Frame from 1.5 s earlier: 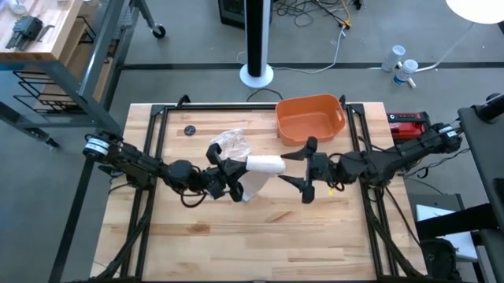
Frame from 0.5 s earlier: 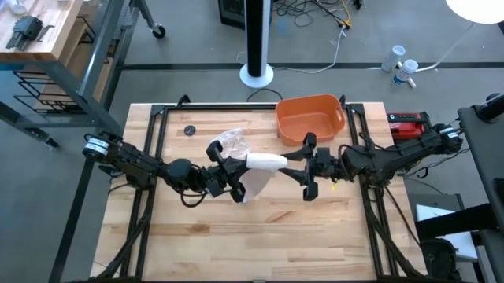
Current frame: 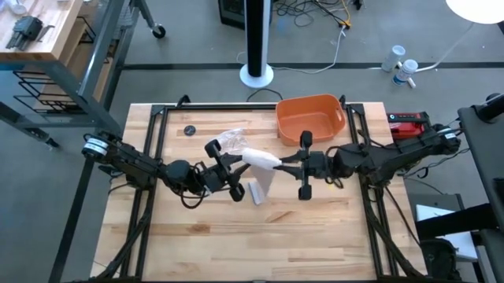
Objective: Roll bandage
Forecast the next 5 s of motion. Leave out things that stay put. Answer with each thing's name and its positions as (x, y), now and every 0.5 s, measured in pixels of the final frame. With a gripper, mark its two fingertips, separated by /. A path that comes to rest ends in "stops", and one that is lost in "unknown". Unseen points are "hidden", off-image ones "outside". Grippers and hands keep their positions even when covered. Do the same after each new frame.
robot's left gripper: (251, 159)/(254, 164) (253, 160)/(257, 169) (249, 152)/(254, 161) (245, 148)/(247, 154) (253, 153)/(254, 162) (265, 158)/(265, 165) (266, 163)/(266, 163) (264, 158)/(264, 158) (251, 160)/(251, 161) stops
robot's right gripper: (273, 164)/(273, 162) (278, 166)/(278, 164) (283, 165)/(283, 164) (279, 168)/(279, 167) (278, 171)/(278, 171) (279, 173)/(279, 172) (279, 173)/(280, 171) (281, 171)/(285, 164) (286, 169)/(292, 155) (275, 169)/(277, 154) (273, 163)/(276, 148)

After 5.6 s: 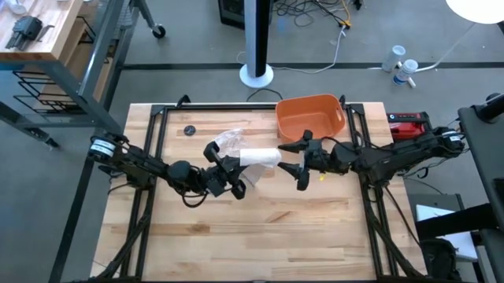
white gauze bandage: (258, 161) (260, 164) (260, 166) (260, 165) (262, 164) (267, 164) (271, 164) (273, 165) (273, 167) (272, 169) (269, 172)
robot's left gripper: (251, 160)/(251, 161) (251, 160)/(252, 161) (254, 164)/(254, 164) (254, 163)/(255, 165) (251, 153)/(254, 159) (250, 149)/(253, 153) (246, 145)/(250, 150) (244, 143)/(245, 148) (258, 157)/(257, 166) (270, 163)/(269, 170) (270, 167)/(270, 168)
robot's right gripper: (276, 163)/(278, 148) (277, 168)/(277, 151) (270, 169)/(271, 152) (269, 160)/(269, 156) (270, 159)/(270, 158) (273, 157)/(273, 156) (278, 159)/(278, 157) (280, 167)/(281, 165) (278, 169)/(278, 168) (278, 169)/(279, 167) (280, 167)/(281, 164)

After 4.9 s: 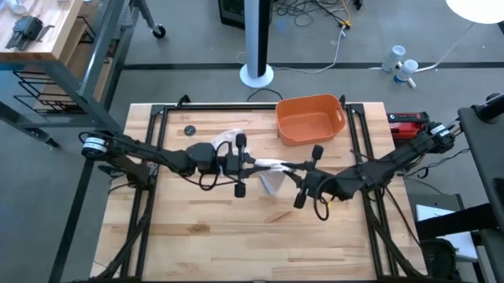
white gauze bandage: (271, 171) (264, 172) (260, 169) (257, 170) (257, 171) (258, 172) (260, 173) (266, 175) (271, 174) (276, 171) (281, 168)
robot's left gripper: (270, 167)/(270, 168) (265, 167)/(265, 168) (261, 162)/(261, 163) (256, 163)/(256, 163) (255, 170)/(255, 170) (259, 174)/(259, 174) (259, 171)/(259, 172) (257, 163)/(258, 168) (257, 167)/(257, 173) (258, 162)/(259, 174) (262, 166)/(262, 177)
robot's right gripper: (280, 167)/(281, 164) (274, 167)/(275, 164) (271, 168)/(273, 161) (276, 171)/(280, 159) (271, 174)/(274, 161) (262, 179)/(264, 166) (261, 171)/(261, 170) (271, 177)/(271, 176) (273, 175)/(273, 174) (275, 177)/(275, 175) (280, 172)/(279, 171)

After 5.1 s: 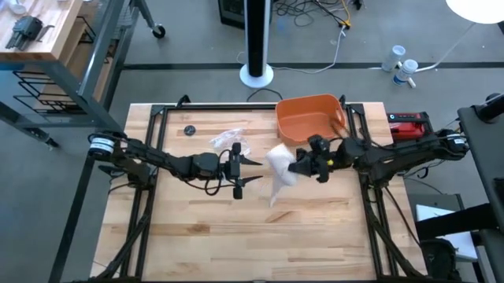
white gauze bandage: (282, 167) (277, 174) (272, 180) (275, 176) (277, 176) (281, 176) (282, 173) (282, 173) (281, 173) (281, 174) (279, 170)
robot's left gripper: (262, 165)/(262, 176) (253, 153)/(255, 163) (234, 154)/(235, 165) (243, 163)/(244, 171) (242, 161)/(243, 167) (256, 168)/(257, 174) (261, 179)/(261, 185) (264, 183)/(264, 188) (255, 186)/(254, 192) (247, 189)/(246, 195) (250, 155)/(252, 162)
robot's right gripper: (283, 167)/(282, 166) (272, 166)/(271, 165) (277, 170)/(277, 169) (281, 173)/(281, 173) (282, 174)/(283, 173) (293, 171)/(293, 170) (293, 168)/(294, 167) (293, 168)/(294, 167) (300, 168)/(301, 167) (297, 164)/(298, 163) (291, 162)/(292, 160)

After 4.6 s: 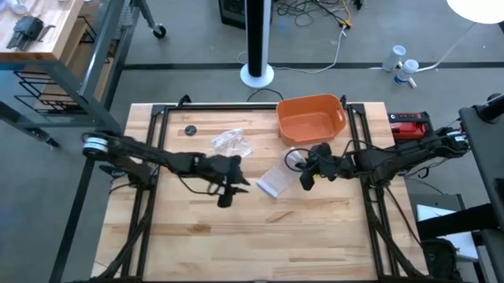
white gauze bandage: (281, 174) (279, 169) (277, 168) (277, 167) (277, 164) (280, 164) (279, 164) (273, 164) (268, 165) (265, 165) (266, 161)
robot's left gripper: (248, 186)/(247, 192) (252, 155)/(254, 163) (272, 149)/(273, 162) (276, 154)/(277, 165) (280, 157)/(280, 158) (279, 158)/(279, 158) (275, 155)/(275, 155) (262, 159)/(262, 159) (259, 161)/(259, 161) (260, 162)/(260, 162) (251, 142)/(254, 147)
robot's right gripper: (295, 164)/(295, 162) (290, 161)/(291, 160) (286, 165)/(286, 163) (283, 163)/(284, 161) (283, 164)/(285, 160) (288, 159)/(292, 150) (298, 163)/(302, 151) (292, 172)/(291, 159) (292, 162)/(288, 152) (278, 166)/(276, 156) (282, 160)/(281, 159)

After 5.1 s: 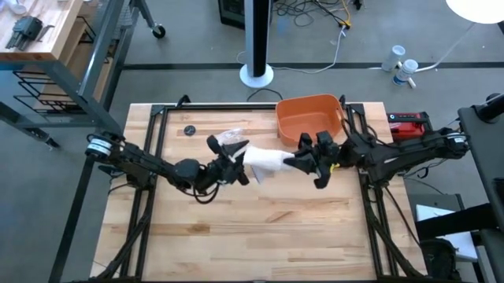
white gauze bandage: (267, 160) (268, 162) (267, 162) (269, 159) (281, 152) (307, 155) (319, 173) (301, 167) (300, 170) (298, 167) (294, 163)
robot's left gripper: (249, 142)/(253, 147) (252, 143)/(257, 150) (260, 144)/(261, 145) (263, 147)/(264, 148) (258, 138)/(259, 139) (250, 134)/(253, 137) (248, 142)/(251, 146) (266, 144)/(268, 147) (273, 136)/(276, 146) (280, 151)/(282, 166) (282, 148)/(284, 160)
robot's right gripper: (284, 159)/(283, 158) (285, 159)/(284, 158) (282, 165)/(281, 164) (281, 154)/(281, 153) (298, 153)/(297, 152) (309, 151)/(309, 149) (347, 172)/(346, 170) (314, 161)/(313, 159) (322, 159)/(320, 157) (313, 157)/(312, 155) (309, 154)/(307, 152)

